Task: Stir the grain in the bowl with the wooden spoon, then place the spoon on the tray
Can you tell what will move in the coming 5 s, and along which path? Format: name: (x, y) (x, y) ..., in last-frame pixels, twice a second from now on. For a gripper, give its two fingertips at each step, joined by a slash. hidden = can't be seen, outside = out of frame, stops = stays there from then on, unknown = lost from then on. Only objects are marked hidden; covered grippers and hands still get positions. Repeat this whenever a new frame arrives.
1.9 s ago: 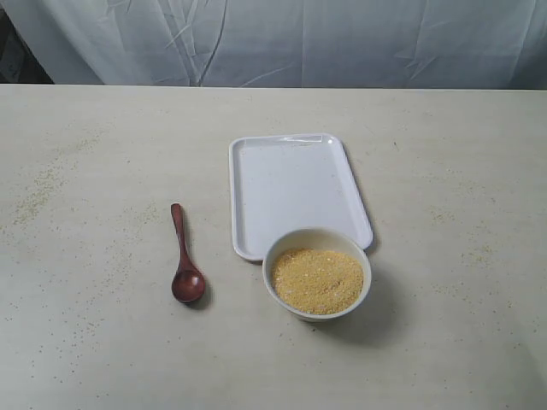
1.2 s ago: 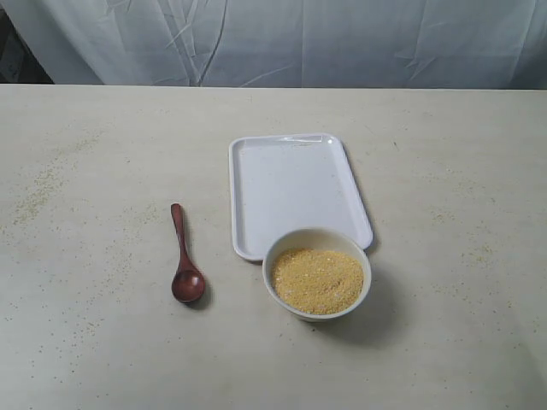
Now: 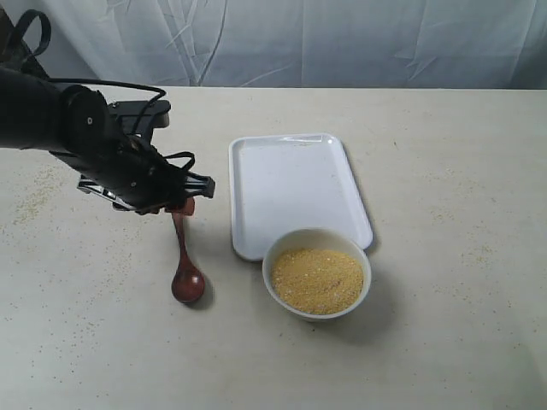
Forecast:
dark wooden spoon: (185, 259) (182, 259) (179, 259) (177, 260) (168, 261) (177, 234) (219, 174) (299, 188) (311, 226) (312, 231) (314, 239)
robot's left gripper: (160, 206)/(194, 208) (162, 222)/(196, 223) (158, 216)/(189, 221) (157, 216)/(188, 220) (161, 222)/(192, 224) (169, 223)/(181, 223) (233, 114)/(245, 110) (303, 137)/(316, 135) (319, 176)/(331, 175) (313, 191)/(338, 190) (324, 160)/(345, 165)

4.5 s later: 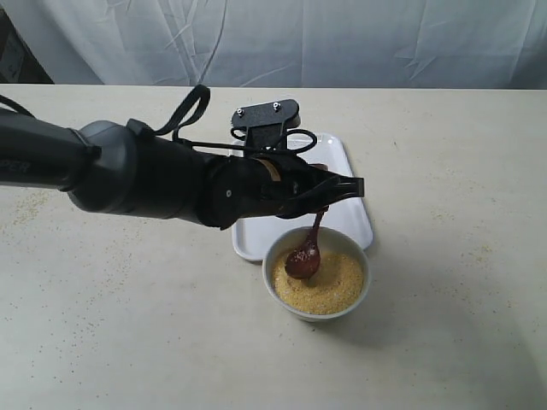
dark wooden spoon: (312, 231) (314, 239) (313, 239) (312, 238) (310, 241) (313, 242) stops
robot's left gripper: (313, 191)/(338, 190) (324, 160)/(345, 165) (321, 111)/(322, 111) (384, 180)/(385, 180) (347, 200)/(347, 200) (305, 209)/(305, 210) (296, 182)/(297, 182) (247, 22)/(248, 22) (218, 106)/(218, 105) (252, 201)/(267, 168) (268, 210)/(285, 178)

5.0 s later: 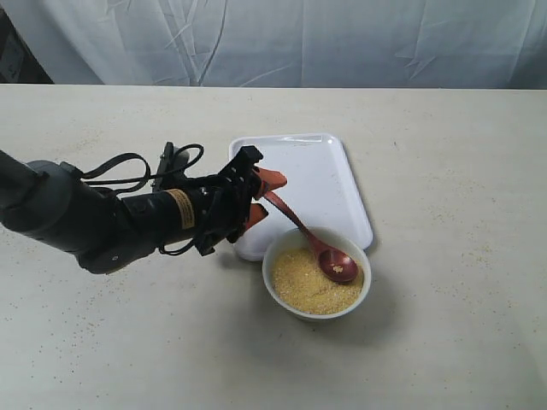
dark wooden spoon: (315, 243) (315, 243) (315, 243) (315, 243) (315, 244) (323, 229) (330, 187) (309, 216) (301, 199) (310, 208) (320, 217)
robot's left gripper: (268, 210)/(285, 178) (272, 203)/(293, 174) (277, 215)/(296, 186) (286, 215)/(301, 191) (293, 208)/(306, 184) (306, 190)/(308, 185) (324, 130)/(326, 125) (329, 172)/(333, 173) (324, 151)/(329, 152) (339, 146)/(344, 147) (347, 169)/(352, 171)

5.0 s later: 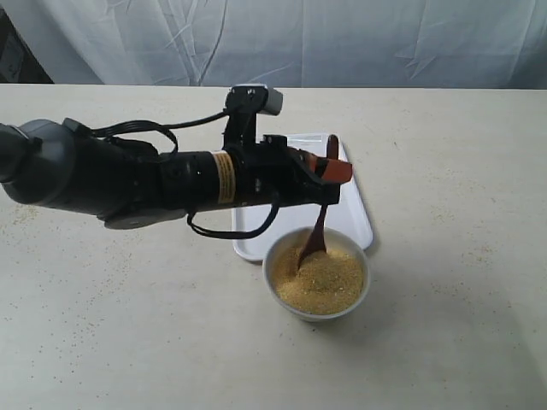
dark wooden spoon: (320, 217) (315, 215) (329, 198) (304, 164) (288, 170) (272, 184) (266, 191) (270, 200) (273, 204) stops
robot's left gripper: (347, 169)/(352, 171) (340, 173)/(345, 175) (356, 149)/(361, 150) (329, 125)/(335, 126) (284, 71)/(288, 68) (269, 143)/(280, 135) (256, 158)/(283, 143) (261, 174)/(290, 172) (268, 102)/(281, 104) outside (39, 93)/(40, 93)

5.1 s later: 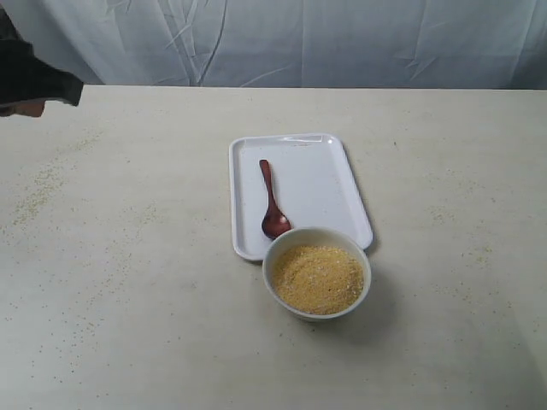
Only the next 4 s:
robot's left gripper: (35, 102)/(36, 102) outside outside outside outside outside stops

